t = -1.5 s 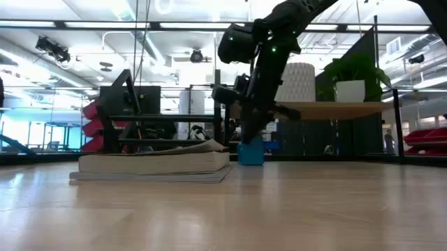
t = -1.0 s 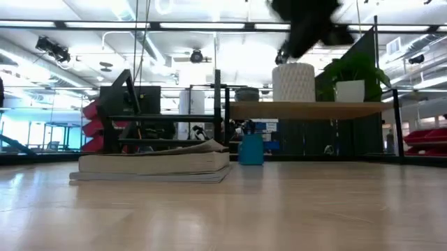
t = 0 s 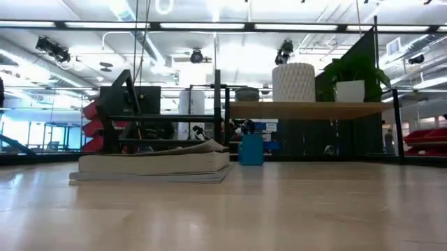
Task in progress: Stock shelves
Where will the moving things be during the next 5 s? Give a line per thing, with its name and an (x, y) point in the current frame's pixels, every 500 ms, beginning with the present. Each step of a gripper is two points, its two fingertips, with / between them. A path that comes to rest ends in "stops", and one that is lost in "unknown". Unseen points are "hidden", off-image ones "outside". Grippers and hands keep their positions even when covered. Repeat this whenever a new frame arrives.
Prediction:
red stapler: hidden hidden hidden hidden hidden hidden (421, 144) (326, 124) (302, 140) (291, 148) (290, 152)
right gripper: outside outside outside outside outside outside outside (330, 111)/(348, 105) (297, 132)/(315, 127) (284, 136)/(305, 134) (286, 141)/(308, 139)

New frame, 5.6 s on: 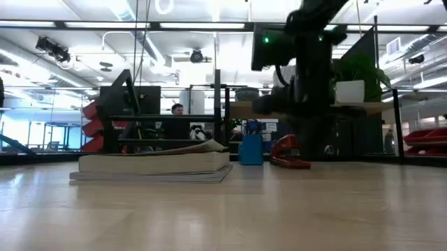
red stapler: (290, 152) (287, 152) (281, 152) stops
mint green stapler: hidden hidden hidden hidden hidden hidden hidden hidden (403, 157) (362, 156) (362, 156)
right gripper: (306, 157)/(312, 157) (301, 167)/(307, 167) (294, 165)/(299, 165) (290, 162)/(295, 162) outside outside outside outside (405, 152)/(413, 150) (366, 140)/(385, 141) (388, 132)/(413, 137)

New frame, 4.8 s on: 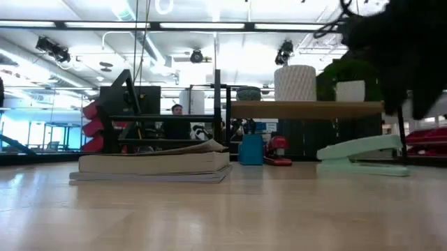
mint green stapler: (362, 156) (361, 156) (342, 137) (327, 143) (311, 149) (304, 152) (303, 152) (298, 153) stops
right gripper: (390, 116)/(418, 119) (385, 158)/(406, 162) (350, 137)/(369, 140) (329, 143)/(348, 145) (308, 151)/(328, 152) (305, 156)/(320, 156) (309, 153)/(318, 153) (299, 134)/(305, 134) (300, 116)/(306, 117) (306, 107)/(311, 109) (314, 106)/(319, 107)

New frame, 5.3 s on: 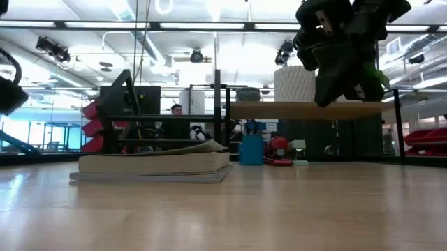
right gripper: (318, 105)/(324, 106) (306, 82)/(311, 83) (298, 69)/(303, 70) outside outside outside outside outside outside outside (358, 152)/(353, 135)

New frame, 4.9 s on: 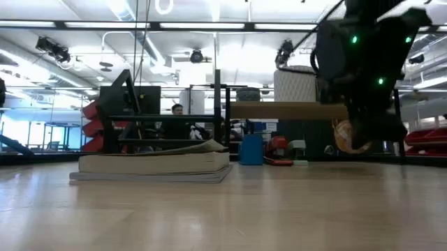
small woven basket: (353, 136) (362, 147) (367, 156) (373, 159) (371, 159) (363, 158) (360, 158) (358, 157) (346, 157) (345, 157) (338, 156)
right gripper: (356, 149)/(351, 132) (364, 163)/(359, 147) (369, 169)/(365, 156) (402, 155)/(398, 147) (407, 153)/(401, 146) (379, 166)/(372, 158) (378, 162)/(370, 156) (384, 153)/(375, 151) (349, 157)/(346, 153) (356, 155)/(351, 153) (358, 158)/(353, 157)

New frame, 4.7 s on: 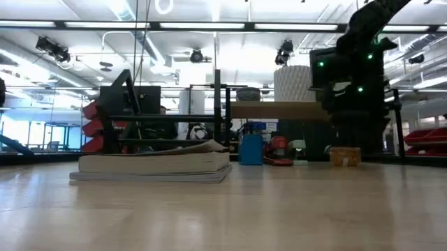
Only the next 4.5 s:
small woven basket: (345, 157) (334, 156) stops
thick paperback book: (154, 161) (154, 161) (155, 161) (156, 161) (156, 161) (191, 161) (225, 162) (245, 162) (231, 162) (224, 152)
thin magazine: (152, 176) (152, 176) (153, 176) (154, 176) (154, 176) (190, 175) (225, 174) (246, 174) stops
left gripper: outside outside outside outside (118, 158)/(156, 141) (133, 162)/(168, 140) (147, 166)/(179, 140) (159, 167)/(188, 140) (164, 169)/(194, 142) (187, 150)/(204, 132)
right gripper: (360, 159)/(355, 158) (356, 158)/(352, 156) (342, 133)/(341, 133) (327, 109)/(329, 110) (312, 85)/(318, 87) (284, 104)/(290, 105) (256, 123)/(261, 122) (274, 133)/(279, 132) (275, 149)/(282, 149) (281, 158)/(289, 158)

